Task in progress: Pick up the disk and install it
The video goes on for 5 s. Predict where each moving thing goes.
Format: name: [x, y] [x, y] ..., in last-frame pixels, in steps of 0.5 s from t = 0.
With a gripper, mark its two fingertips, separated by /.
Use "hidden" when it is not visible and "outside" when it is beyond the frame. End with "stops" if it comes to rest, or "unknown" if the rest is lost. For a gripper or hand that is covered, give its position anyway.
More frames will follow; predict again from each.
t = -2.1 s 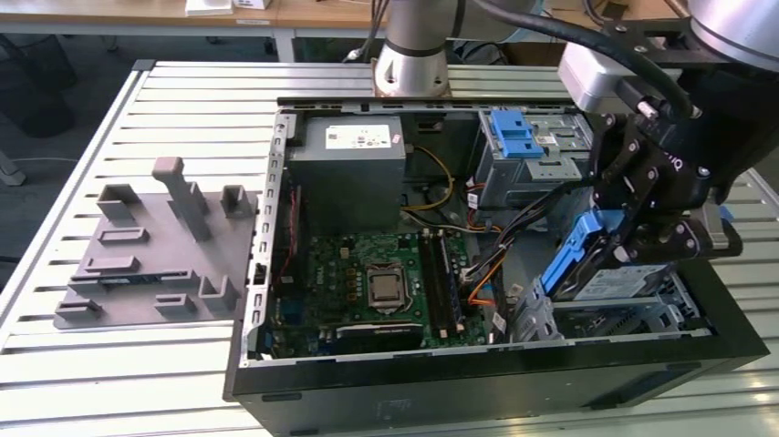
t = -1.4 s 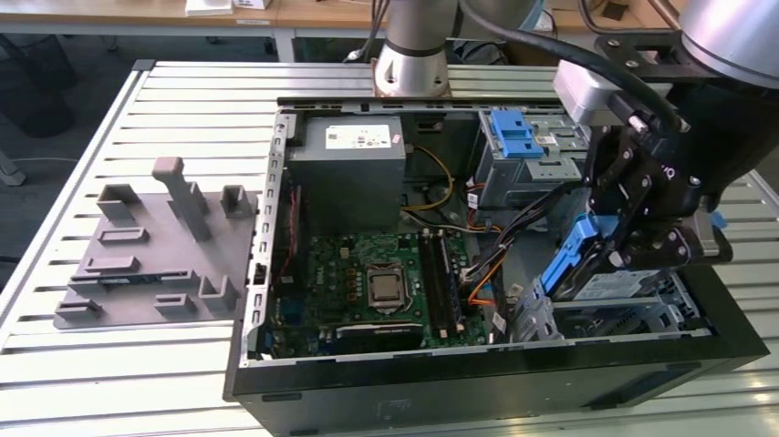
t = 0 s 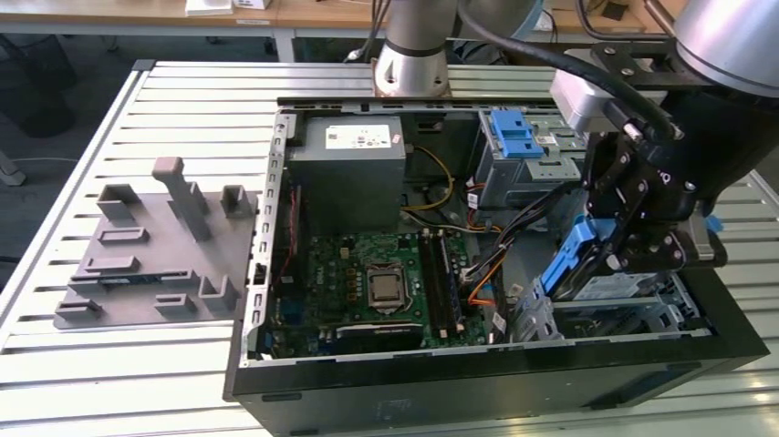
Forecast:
hard disk in blue caddy: [618, 266] [615, 270] [602, 284] [583, 305] stops
gripper: [588, 242]/[600, 268] [585, 246]/[597, 272] [583, 249]/[595, 275] [583, 246]/[596, 277] [580, 249]/[594, 281] [581, 261]/[587, 275] [584, 268]/[584, 268] [584, 268]/[584, 268] [583, 268]/[584, 269] [584, 268]/[584, 269] [592, 268]/[592, 268]

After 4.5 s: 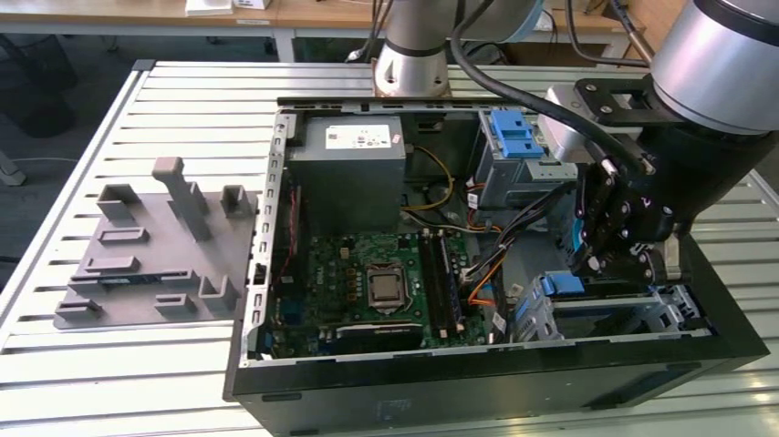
gripper: [584, 268]/[584, 269] [592, 268]/[592, 268] [605, 267]/[605, 268] [608, 264]/[608, 265] [614, 261]/[614, 261] [629, 257]/[630, 257] [629, 251]/[629, 252] [631, 244]/[631, 244] [633, 239]/[633, 239] [636, 235]/[636, 235] [630, 225]/[631, 225]

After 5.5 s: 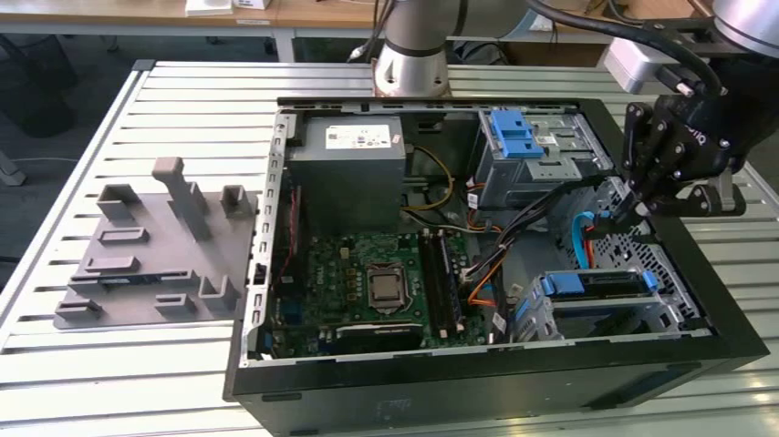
gripper: [627, 218]/[627, 219] [627, 218]/[627, 219] [626, 217]/[629, 221] [622, 211]/[626, 218] [616, 208]/[623, 220] [616, 213]/[623, 225] [617, 219]/[624, 230] [615, 221]/[623, 232] [615, 221]/[623, 232] [611, 216]/[621, 233] [604, 210]/[614, 226]

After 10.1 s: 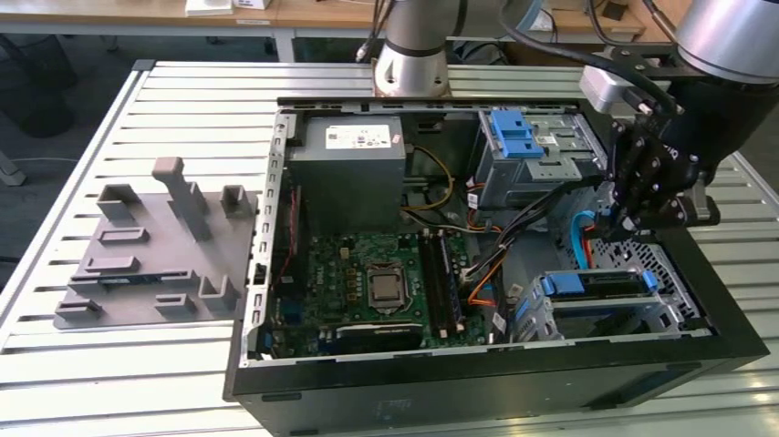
gripper: [614, 228]/[618, 234] [614, 229]/[618, 235] [612, 233]/[616, 239] [614, 243]/[617, 249] [612, 244]/[616, 251] [612, 244]/[615, 251] [612, 244]/[615, 251] [611, 241]/[617, 254] stops

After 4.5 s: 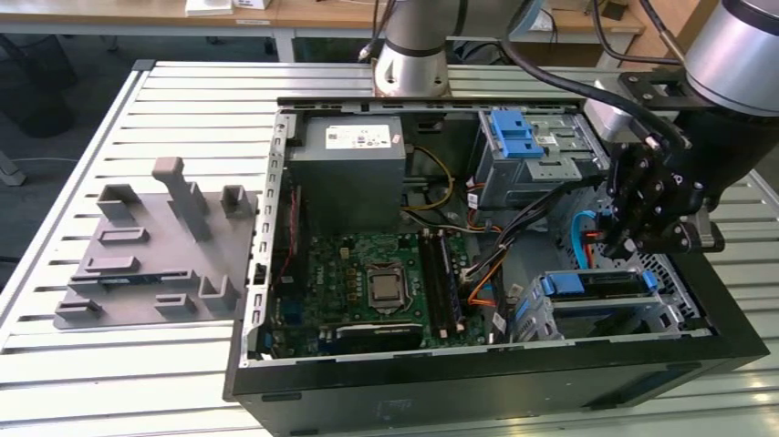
gripper: [613, 241]/[620, 254] [615, 241]/[621, 254] [616, 240]/[623, 253] [616, 240]/[623, 253] [618, 244]/[621, 250] [618, 244]/[621, 249] [619, 247]/[622, 253] [619, 253]/[622, 258] [617, 256]/[620, 261] stops

